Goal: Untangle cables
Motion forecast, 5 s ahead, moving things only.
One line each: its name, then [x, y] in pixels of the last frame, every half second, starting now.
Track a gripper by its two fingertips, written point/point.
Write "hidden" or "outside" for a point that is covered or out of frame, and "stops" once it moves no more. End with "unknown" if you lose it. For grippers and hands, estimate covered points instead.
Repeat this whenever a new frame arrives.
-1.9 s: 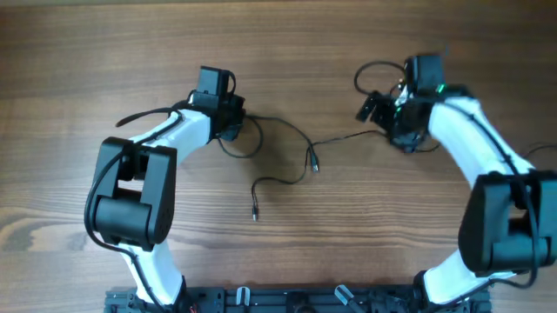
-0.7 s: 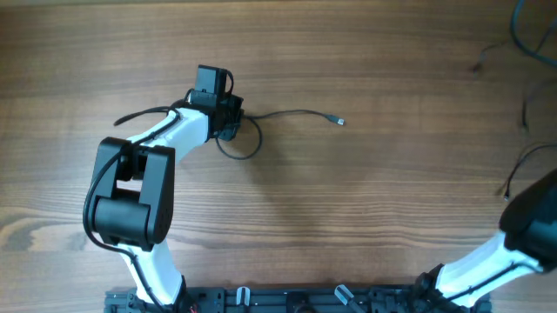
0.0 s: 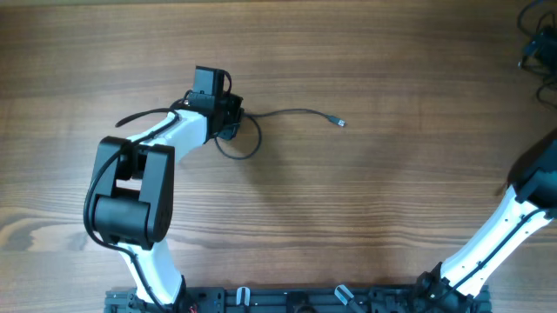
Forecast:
thick black USB cable: [259, 128] [300, 133] [289, 123] [288, 121] [345, 98] [422, 66] [419, 59] stops
thin black cable: [541, 71] [515, 57] stops
robot's left gripper: [241, 114]/[241, 114] [290, 113]/[301, 105] [150, 125]/[169, 89] stops
robot's right gripper: [536, 37]/outside [472, 28]/[510, 48] [283, 108]/[308, 85] [281, 125]/[296, 110] [375, 79]/[375, 78] [462, 18]/[463, 18] [414, 45]/[449, 20] [481, 44]/[552, 39] [471, 190]/[534, 211] [472, 192]/[536, 213] [483, 236]/[552, 254]

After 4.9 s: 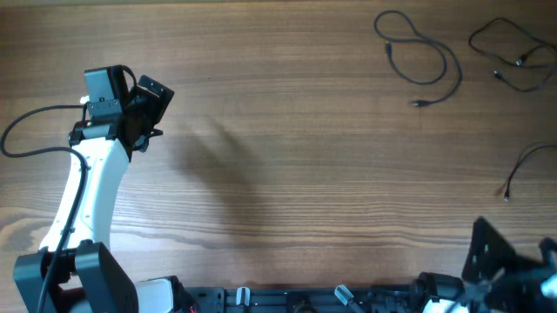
robot's left gripper: [146, 127]/[165, 90] [146, 127]/[165, 91] [146, 127]/[165, 90] [146, 127]/[165, 91] [146, 127]/[165, 91] [146, 127]/[165, 90] [146, 127]/[165, 91] [124, 116]/[159, 86] [134, 165]/[178, 159] [143, 161]/[186, 159] [158, 165]/[202, 167]
robot's right gripper: [479, 221]/[546, 241] [479, 213]/[550, 221] [415, 164]/[469, 153] [400, 158]/[447, 150] [405, 159]/[451, 159] stops

